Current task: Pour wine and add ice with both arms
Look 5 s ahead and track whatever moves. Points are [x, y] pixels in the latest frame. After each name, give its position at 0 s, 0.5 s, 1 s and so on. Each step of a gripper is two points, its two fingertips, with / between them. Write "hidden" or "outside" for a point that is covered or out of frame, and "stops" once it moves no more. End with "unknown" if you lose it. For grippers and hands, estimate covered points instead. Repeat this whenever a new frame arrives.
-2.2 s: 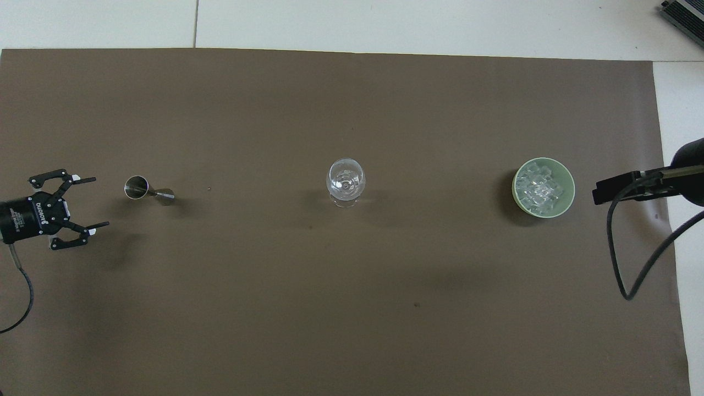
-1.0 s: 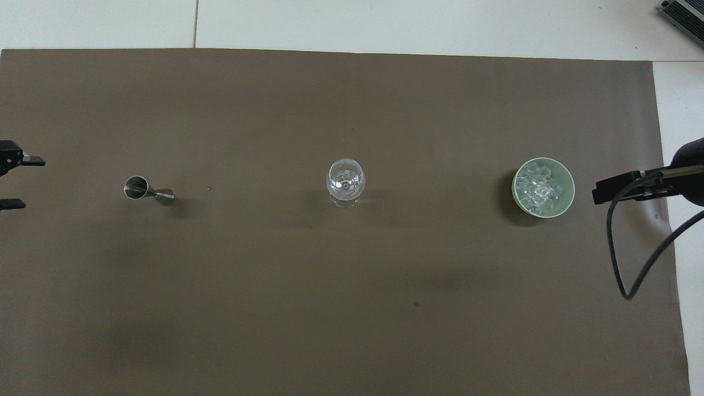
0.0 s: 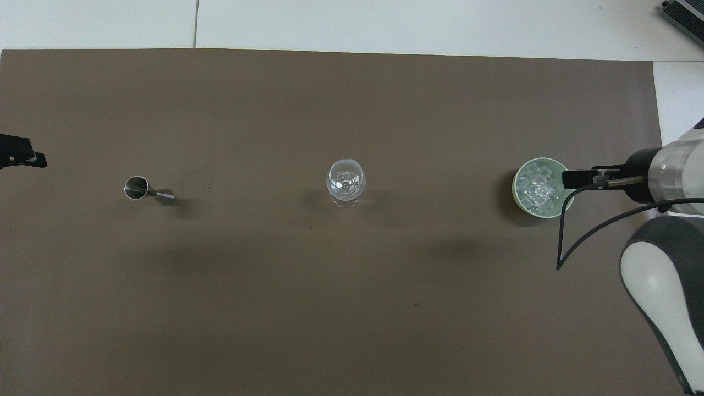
robot's left gripper: [38, 160]/outside [35, 169]/outside [59, 192]/outside [61, 196]/outside [65, 199]/[1, 200] [69, 202]/[5, 203] [69, 203]/[6, 204] [75, 204]/[12, 204] [84, 205]/[21, 204] [91, 208]/[27, 209] [90, 208]/[26, 209]
robot's right gripper: [612, 177]/[562, 180] [582, 184]/[540, 185] [558, 187]/[524, 187] [541, 190]/[537, 190] [550, 187]/[547, 187] [550, 199]/[527, 199] [545, 199]/[532, 199] [549, 191]/[534, 191] [549, 190]/[535, 189] [542, 195]/[529, 194] [543, 196]/[528, 195]

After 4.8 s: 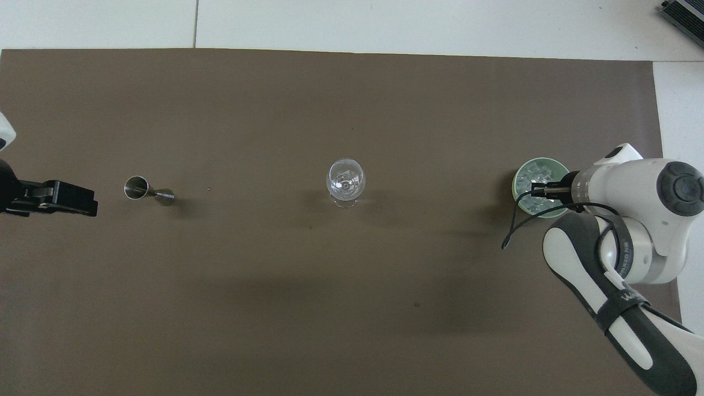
clear ice cube: [530, 191] [530, 191] [530, 191] [531, 190] [535, 187] hidden hidden hidden hidden hidden [345, 181]
robot's left gripper: [90, 208]/[27, 209] [88, 208]/[24, 210] [86, 209]/[23, 211] [86, 209]/[22, 212] [84, 204]/[20, 207] [68, 200]/[5, 198] stops
robot's right gripper: [543, 195]/[529, 195] [543, 196]/[528, 195] [544, 196]/[528, 195] [544, 195]/[529, 194] [549, 189]/[535, 189] [508, 167]/[492, 165] [413, 155]/[397, 151] [367, 157]/[352, 151] [345, 172]/[326, 164] [358, 174]/[320, 158] [466, 162]/[419, 140]

